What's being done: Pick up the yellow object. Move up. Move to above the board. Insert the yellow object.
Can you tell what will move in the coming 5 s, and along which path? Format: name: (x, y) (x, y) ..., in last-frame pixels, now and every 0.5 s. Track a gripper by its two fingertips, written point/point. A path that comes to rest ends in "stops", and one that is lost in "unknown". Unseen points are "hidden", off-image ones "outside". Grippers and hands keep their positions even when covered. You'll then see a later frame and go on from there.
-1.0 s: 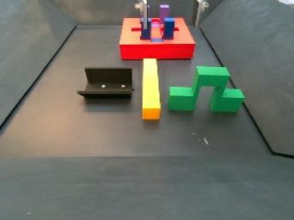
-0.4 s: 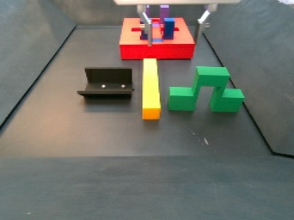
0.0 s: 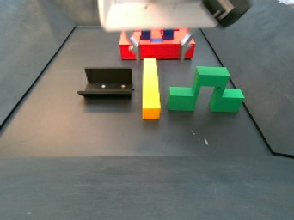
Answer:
yellow rectangular bar: (151, 87) (151, 87) (151, 87) (151, 87) (151, 87) (151, 87) (151, 87) (151, 87) (152, 67) (153, 34) (153, 14)
gripper: (139, 62)/(178, 61) (123, 74)/(159, 73) (125, 78)/(158, 78) (129, 83)/(161, 83) (134, 86)/(165, 86) (142, 86)/(156, 87) (144, 87)/(158, 87) (143, 88)/(157, 88) (142, 81)/(156, 82) (142, 51)/(158, 51) outside

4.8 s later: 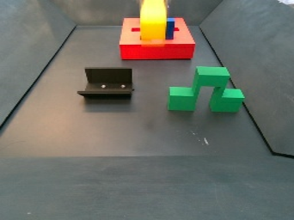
yellow rectangular bar: (153, 14) hidden hidden hidden hidden hidden (157, 3) (157, 8) (157, 13) (157, 13) (157, 19)
gripper: (142, 10)/(162, 10) outside outside outside outside outside (149, 1)/(160, 1) (149, 7)/(160, 7) (149, 11)/(160, 10) (149, 12)/(160, 11) (150, 18)/(161, 18)

